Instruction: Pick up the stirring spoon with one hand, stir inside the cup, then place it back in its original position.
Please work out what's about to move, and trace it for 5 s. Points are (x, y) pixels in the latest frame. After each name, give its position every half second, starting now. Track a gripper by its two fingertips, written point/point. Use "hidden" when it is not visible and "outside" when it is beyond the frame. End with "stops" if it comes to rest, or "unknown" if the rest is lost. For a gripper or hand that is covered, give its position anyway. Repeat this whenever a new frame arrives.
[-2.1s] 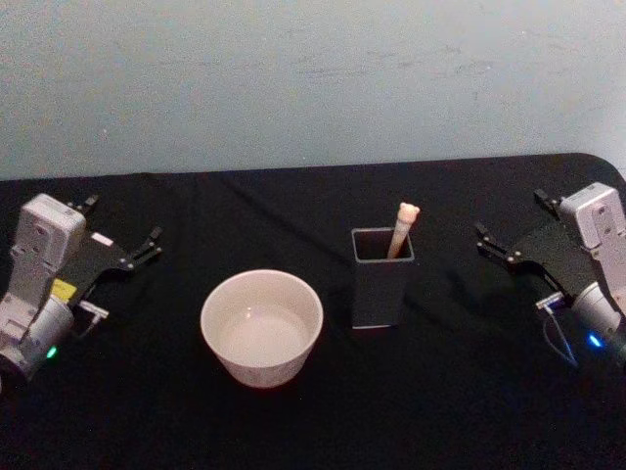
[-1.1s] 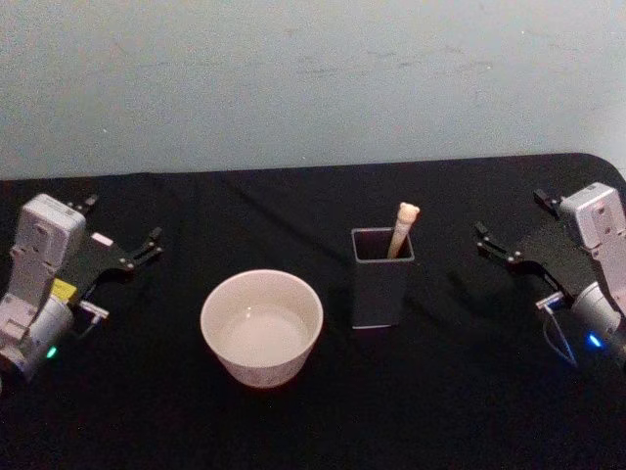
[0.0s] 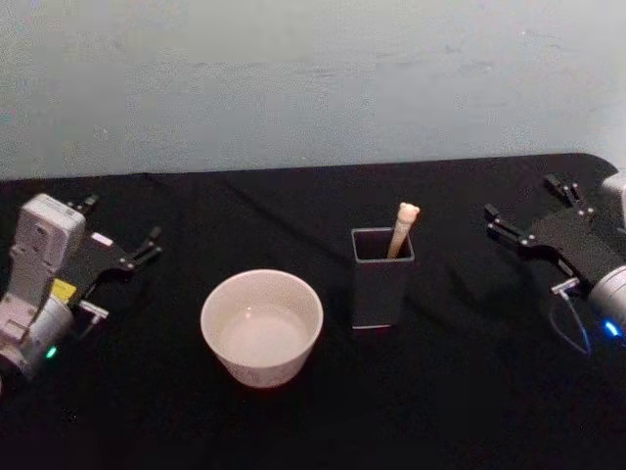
robot's right gripper: (493, 209)/(550, 181) (495, 191)/(551, 163) (476, 201)/(528, 166) (435, 231)/(480, 188) (415, 240)/(457, 199) (400, 239)/(440, 201) (396, 231)/(436, 195) (390, 231)/(429, 196) (391, 230)/(429, 195) (391, 230)/(429, 195) (397, 222)/(422, 200)

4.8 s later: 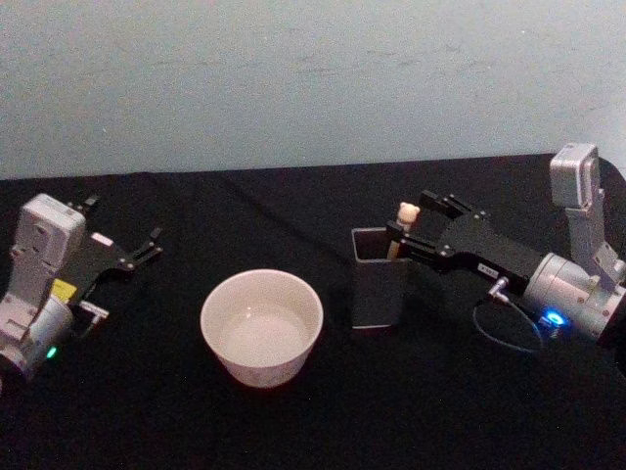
metal spoon with cream handle: (392, 257) (394, 255) (396, 255) (396, 255) (393, 251) (396, 226) (401, 191) (380, 167) (343, 194) (314, 232) (296, 265)
robot's right gripper: (393, 226)/(425, 197) (403, 218)/(417, 205) (407, 216)/(416, 208) (407, 216)/(416, 208) (406, 210)/(414, 201) (414, 183)/(423, 174) (431, 139)/(440, 131) (412, 111)/(421, 102) (360, 144)/(368, 134) (324, 186)/(332, 175) (303, 222)/(309, 210)

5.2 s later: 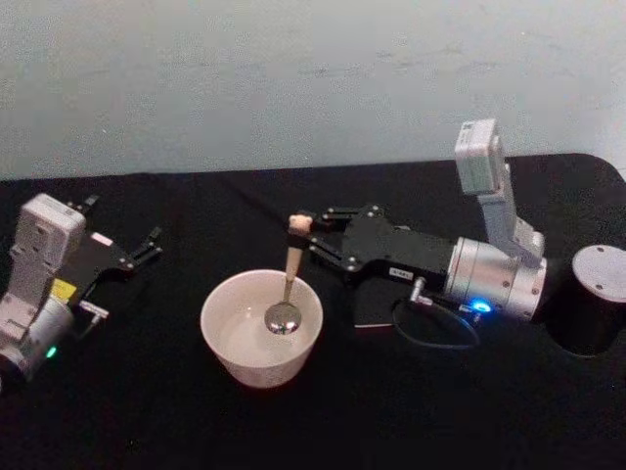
metal spoon with cream handle: (291, 277) (277, 298) (261, 306) (257, 295) (267, 276) (281, 284) (264, 303) (244, 303) (253, 284) (274, 284) (268, 312)
robot's right gripper: (295, 232)/(302, 220) (276, 254)/(282, 242) (257, 264)/(263, 251) (246, 256)/(253, 243) (266, 228)/(273, 217) (282, 242)/(289, 230) (256, 263)/(261, 250) (233, 262)/(239, 249) (247, 237)/(254, 225) (273, 239)/(280, 227) (263, 274)/(269, 261)

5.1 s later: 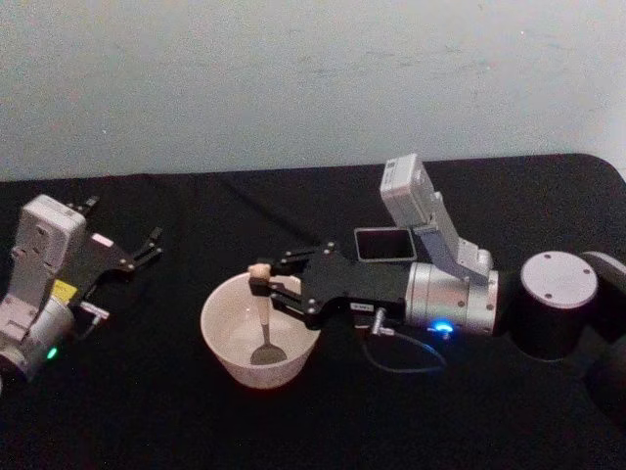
metal spoon with cream handle: (265, 319) (252, 301) (268, 285) (278, 281) (271, 277) (269, 246) (285, 211) (317, 186) (353, 164) (383, 159) (400, 168)
robot's right gripper: (254, 280)/(260, 267) (237, 262)/(243, 249) (259, 227)/(266, 216) (275, 239)/(281, 228) (265, 232)/(271, 220) (267, 195)/(274, 184) (288, 154)/(296, 144) (337, 118)/(345, 108) (377, 95)/(385, 87) (405, 102)/(414, 93) (422, 114)/(430, 105)

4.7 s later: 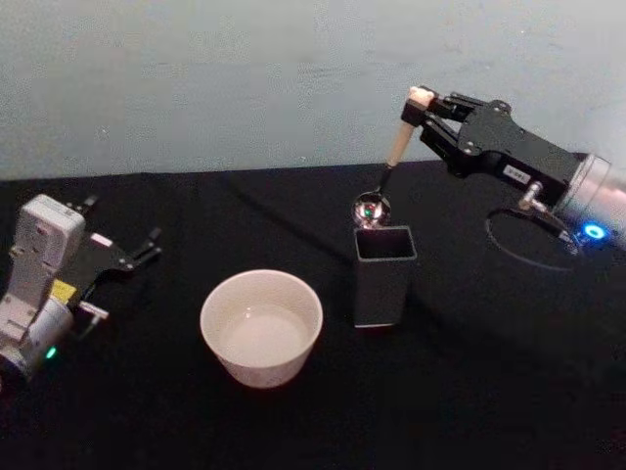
metal spoon with cream handle: (393, 161) (405, 173) (399, 191) (394, 214) (388, 242) (385, 256) stops
robot's right gripper: (414, 106)/(423, 97) (423, 120)/(432, 111) (414, 138)/(423, 129) (398, 168)/(407, 159) (388, 197)/(396, 187) (382, 213)/(390, 204) (382, 218)/(390, 209) (384, 218)/(391, 209) (383, 218)/(391, 208) (373, 228)/(397, 198) (369, 234)/(403, 193)

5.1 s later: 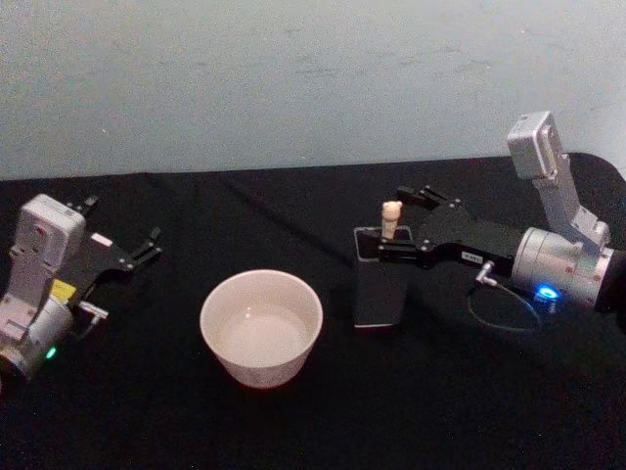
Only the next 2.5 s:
robot's right gripper: (369, 234)/(403, 193) (374, 221)/(410, 180) (430, 137)/(485, 111) (461, 166)/(523, 146) (459, 201)/(517, 182) (458, 200)/(516, 181)

